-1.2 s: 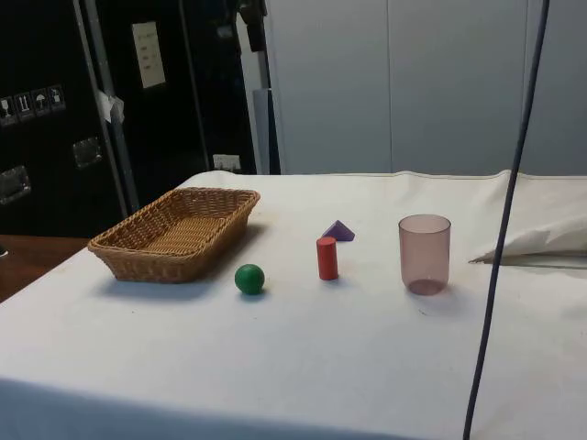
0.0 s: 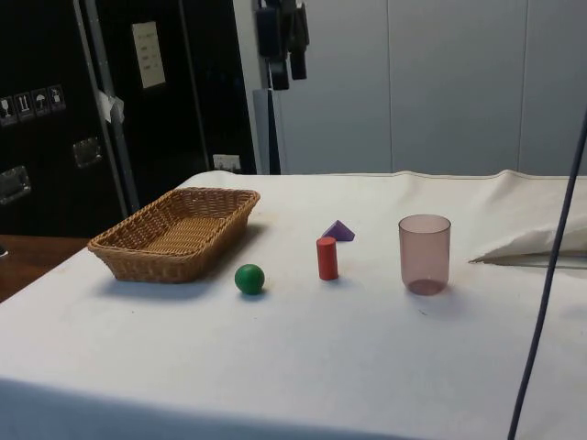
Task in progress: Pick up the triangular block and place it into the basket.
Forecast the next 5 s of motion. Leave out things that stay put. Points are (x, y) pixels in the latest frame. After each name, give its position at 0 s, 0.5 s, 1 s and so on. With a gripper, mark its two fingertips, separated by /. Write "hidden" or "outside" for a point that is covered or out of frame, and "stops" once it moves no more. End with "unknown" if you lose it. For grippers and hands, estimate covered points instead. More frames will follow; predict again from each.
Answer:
black robot gripper: (281, 88)/(299, 78) (294, 119)/(312, 105) (308, 149)/(326, 133) (318, 177)/(334, 158) (324, 196)/(341, 175) (329, 210)/(346, 188) (329, 222)/(347, 199) (332, 228)/(349, 204) (334, 231)/(347, 212) (336, 232)/(345, 221) (334, 222)/(339, 216)

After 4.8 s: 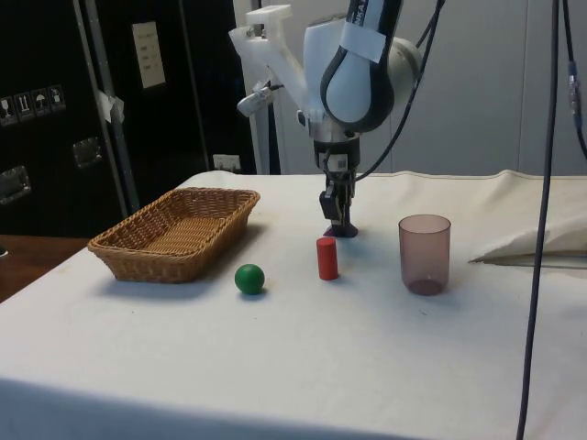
purple triangular block: (341, 229) (331, 209) (308, 192) (284, 177) (260, 161) (232, 172) (205, 182) (194, 205) (188, 218) (197, 227) (197, 227)
black robot gripper: (338, 230)/(343, 225) (328, 210)/(334, 203) (305, 192)/(311, 187) (281, 176)/(287, 172) (257, 160)/(262, 157) (229, 171)/(235, 167) (202, 182)/(207, 178) (191, 206)/(198, 201) (182, 222)/(192, 214) (173, 229)/(200, 203) (172, 207)/(199, 184)

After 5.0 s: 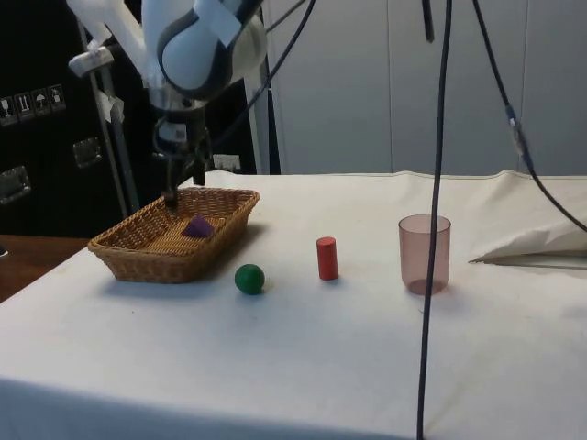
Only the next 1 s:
black robot gripper: (172, 207)/(199, 184) (172, 182)/(200, 164) (196, 170)/(221, 151)

